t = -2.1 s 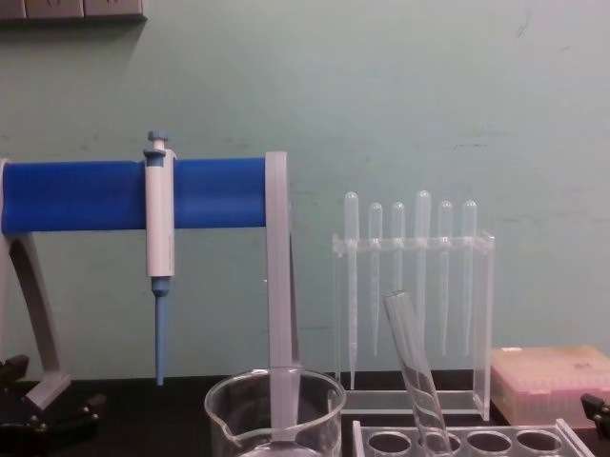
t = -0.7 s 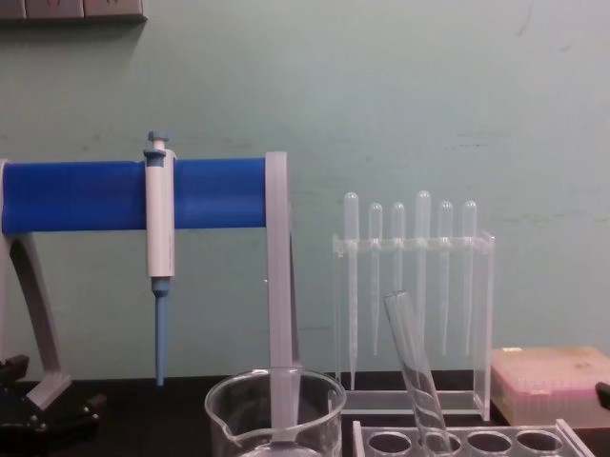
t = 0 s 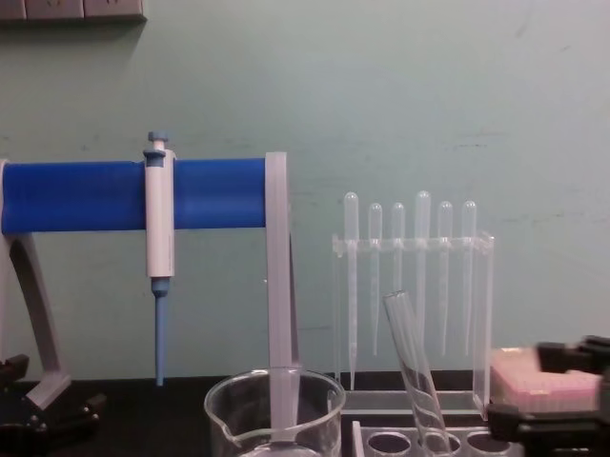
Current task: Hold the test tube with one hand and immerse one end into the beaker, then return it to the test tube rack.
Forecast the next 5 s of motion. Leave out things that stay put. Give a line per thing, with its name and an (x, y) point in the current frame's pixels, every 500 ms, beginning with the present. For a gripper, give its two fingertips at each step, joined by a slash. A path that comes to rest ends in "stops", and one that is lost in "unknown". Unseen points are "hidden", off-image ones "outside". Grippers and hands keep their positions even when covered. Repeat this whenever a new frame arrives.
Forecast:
glass test tube: (429, 415) (429, 415) (429, 415) (431, 407) (441, 365) (451, 323) (459, 289) stops
robot's right gripper: (492, 424)/(539, 359) (401, 382)/(448, 337) (379, 399)/(424, 353) (380, 375)/(408, 348) (400, 338)/(412, 329) (426, 236)/(440, 230) (427, 222)/(441, 217) stops

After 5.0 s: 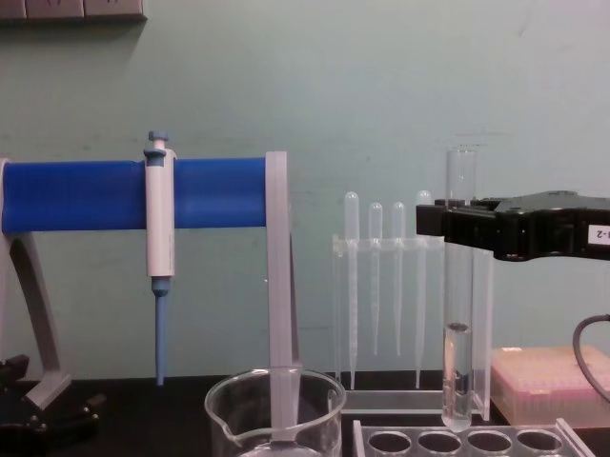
glass test tube: (459, 289) (459, 289) (459, 289) (459, 289) (426, 281) (342, 259) (288, 284) (282, 352) (278, 377) (274, 387) (274, 387)
robot's right gripper: (427, 222)/(440, 217) (427, 222)/(440, 217) (427, 222)/(440, 217) (427, 222)/(440, 217) (420, 210)/(433, 205) (311, 137)/(325, 133) (247, 221)/(262, 215) (252, 293)/(267, 285) (243, 323)/(258, 313) (241, 330)/(256, 320) (241, 329)/(257, 319)

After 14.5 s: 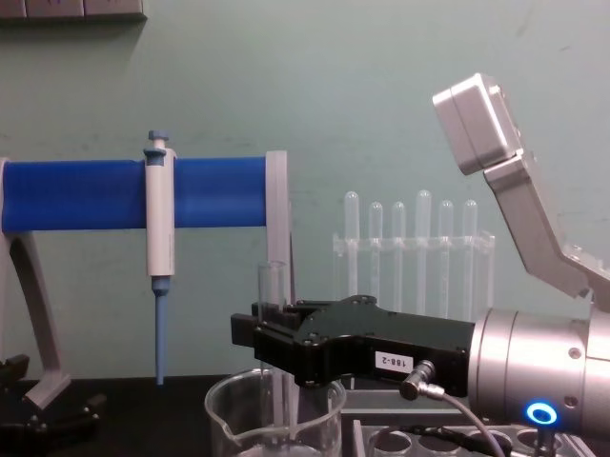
glass test tube: (274, 387) (274, 384) (274, 382) (285, 352) (341, 205) (423, 252) (445, 326) (440, 364) (436, 401) (432, 414) (430, 415)
robot's right gripper: (242, 329)/(257, 319) (242, 329)/(257, 319) (242, 329)/(257, 319) (238, 301)/(253, 291) (294, 123)/(310, 118) (415, 193)/(428, 186) (405, 260)/(418, 252) (405, 302)/(417, 292) (398, 346)/(411, 335) (408, 376)/(439, 346) (575, 409)/outside

